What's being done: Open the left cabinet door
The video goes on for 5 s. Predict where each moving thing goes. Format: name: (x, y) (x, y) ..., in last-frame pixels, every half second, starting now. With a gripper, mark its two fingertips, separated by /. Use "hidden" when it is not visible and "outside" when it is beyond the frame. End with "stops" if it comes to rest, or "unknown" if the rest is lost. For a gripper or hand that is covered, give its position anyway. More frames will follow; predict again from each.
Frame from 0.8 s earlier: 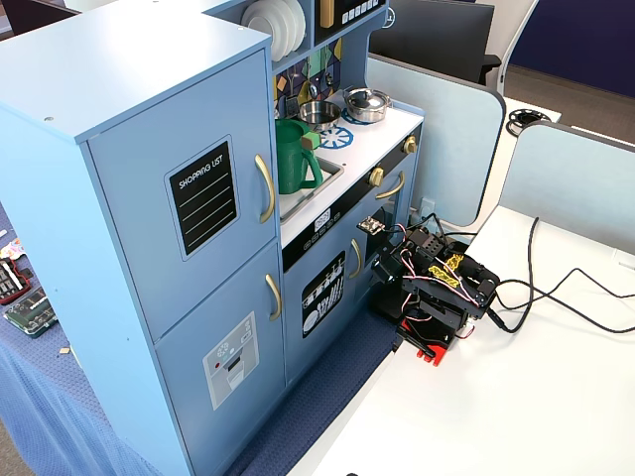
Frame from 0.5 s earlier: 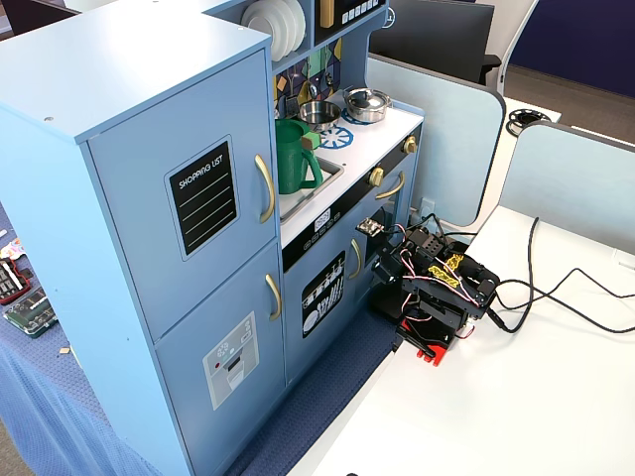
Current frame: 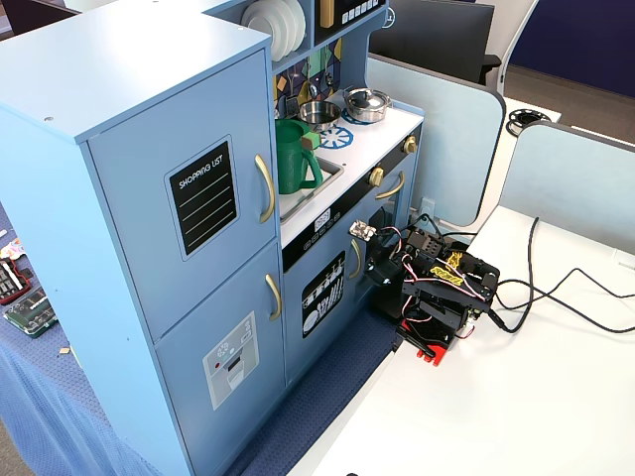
blue cabinet door with shopping list: (198, 193) (198, 193) (198, 193) (201, 195) (215, 204) (218, 205) (217, 205) (226, 215) (233, 228) stops
gripper: (366, 279)/(365, 279) (307, 238)/(306, 244) (291, 201)/(291, 209) (269, 190)/(269, 200) (289, 221)/(293, 232) (329, 205)/(330, 213) (310, 199)/(309, 206) (301, 223)/(302, 231) (325, 245)/(330, 254) (328, 229)/(327, 235) (369, 265)/(366, 267)

